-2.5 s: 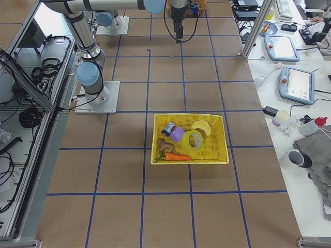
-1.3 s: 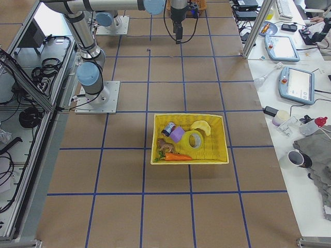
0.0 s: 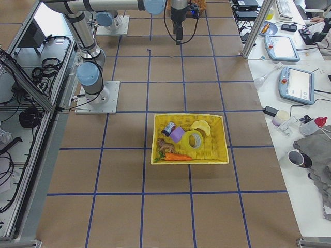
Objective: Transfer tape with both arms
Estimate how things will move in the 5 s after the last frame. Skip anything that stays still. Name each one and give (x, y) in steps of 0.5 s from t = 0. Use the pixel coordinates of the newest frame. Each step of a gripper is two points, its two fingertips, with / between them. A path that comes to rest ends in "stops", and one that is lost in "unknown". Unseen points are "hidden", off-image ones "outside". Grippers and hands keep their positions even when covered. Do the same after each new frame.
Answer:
yellow tape roll: (192, 141) (192, 141) (192, 141) (192, 141) (192, 141) (193, 141) (193, 142) (192, 142) (188, 142) (189, 118) (191, 88)
left gripper (near arm): (178, 44)/(179, 41) (181, 63)/(183, 59) (184, 81)/(187, 78) (192, 116)/(195, 113) (195, 133)/(198, 130) (197, 147)/(201, 144) (196, 146)/(200, 143) (195, 144)/(197, 142) (190, 139)/(192, 137) (190, 113)/(192, 112) (191, 83)/(193, 82)

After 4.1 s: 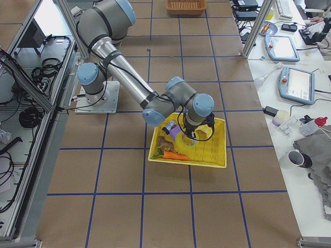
yellow tape roll: (187, 142) (189, 112) (192, 82) (193, 56) (187, 52) (184, 50) (183, 50) (182, 50) (182, 50) (183, 49) (185, 48)
left gripper (near arm): (189, 137)/(191, 136) (190, 107)/(192, 106) (192, 77)/(193, 76) (192, 51)/(193, 50) (186, 47)/(188, 46) (186, 48)/(188, 46) (193, 53)/(194, 50) (193, 55)/(194, 52) (186, 54)/(188, 51) (182, 51)/(184, 47) (178, 47)/(180, 43)

